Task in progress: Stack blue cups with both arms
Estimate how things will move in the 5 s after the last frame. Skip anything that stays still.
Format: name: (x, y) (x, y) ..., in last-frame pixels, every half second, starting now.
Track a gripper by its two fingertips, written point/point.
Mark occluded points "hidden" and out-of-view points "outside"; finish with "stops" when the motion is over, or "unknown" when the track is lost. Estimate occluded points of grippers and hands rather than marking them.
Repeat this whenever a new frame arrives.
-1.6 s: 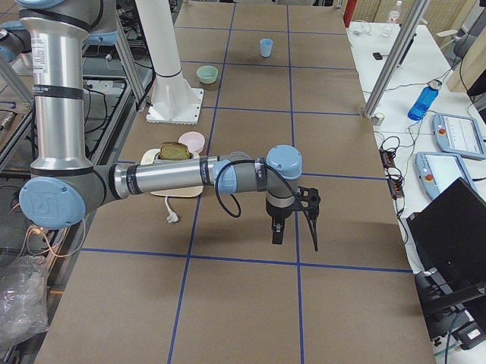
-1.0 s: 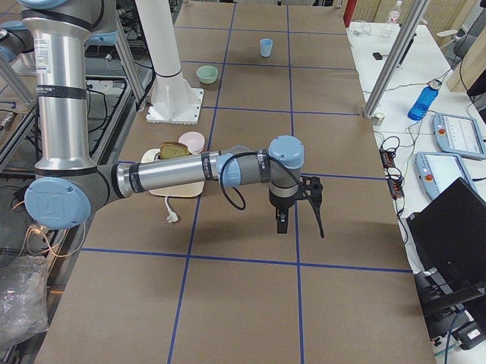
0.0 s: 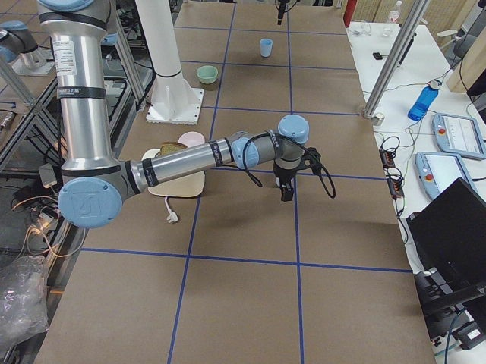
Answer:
light blue cup: (266, 48) (266, 48) (266, 48) (266, 48) (267, 48) (272, 50) (277, 51) (277, 59) (275, 70) (273, 80) (267, 88)
robot's left gripper: (280, 18)/(278, 24) (271, 27)/(269, 33) (268, 32)/(266, 37) (264, 38)/(263, 41) (263, 41)/(263, 43) (265, 43)/(265, 43) (273, 45)/(273, 45) (279, 50)/(279, 50) (272, 65)/(272, 65) (270, 74)/(270, 75) (264, 81)/(264, 82)
robot's right gripper: (279, 178)/(284, 199) (280, 169)/(284, 190) (278, 169)/(282, 189) (279, 167)/(284, 187) (281, 166)/(286, 185) (282, 165)/(287, 184) (285, 166)/(290, 184) (286, 167)/(291, 183) (289, 171)/(294, 186) stops

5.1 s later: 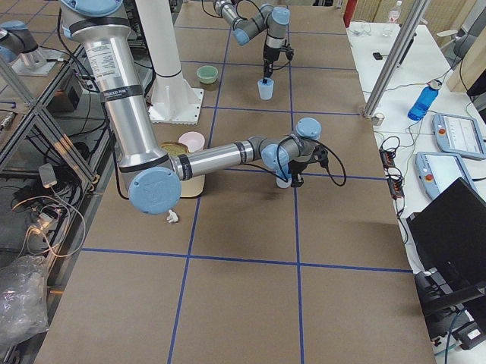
light blue cup: (266, 89) (266, 92) (266, 95) (266, 99) stops
light blue cup: (283, 177) (284, 175) (285, 173) (286, 169) (289, 161) (293, 152) (297, 141) (293, 128) (287, 114) (282, 104) (276, 94)
robot's left gripper: (263, 83)/(263, 83) (263, 89)/(263, 89) (264, 90)/(264, 90) (263, 92)/(263, 92) (263, 93)/(263, 94) (264, 90)/(264, 93) (270, 77)/(271, 82) (277, 58)/(277, 63) (280, 44)/(278, 51) (282, 39)/(278, 45) (282, 35)/(278, 42)
robot's right gripper: (290, 173)/(293, 186) (291, 176)/(292, 183) (291, 177)/(291, 178) (291, 173)/(292, 173) (294, 165)/(295, 165) (298, 157)/(298, 158) (302, 144)/(302, 145) (299, 131)/(300, 131) (290, 115)/(290, 115) (284, 99)/(284, 100) (277, 90)/(277, 91)

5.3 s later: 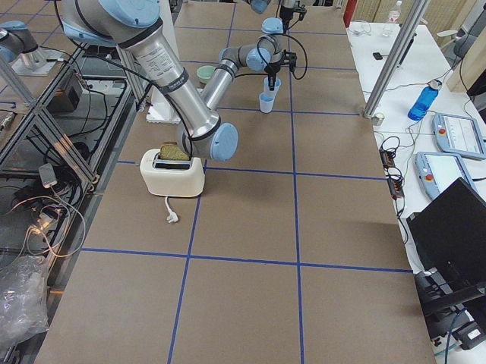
light blue cup: (272, 87) (268, 89) (267, 90) (267, 93) (267, 97) stops
robot's left gripper: (282, 35)/(278, 41) (282, 35)/(278, 42) (282, 35)/(278, 42) (282, 35)/(278, 42) (282, 35)/(278, 41) (285, 32)/(280, 38) (289, 25)/(284, 32) (292, 15)/(287, 21) (294, 2)/(289, 8) outside/(288, 2) outside
robot's right gripper: (271, 90)/(271, 90) (269, 91)/(269, 91) (268, 91)/(268, 92) (267, 91)/(267, 92) (268, 88)/(267, 95) (274, 86)/(273, 99) (292, 97)/(292, 112) (306, 119)/(306, 135) (308, 157)/(308, 177) (291, 199)/(290, 223) (273, 217)/(272, 242)

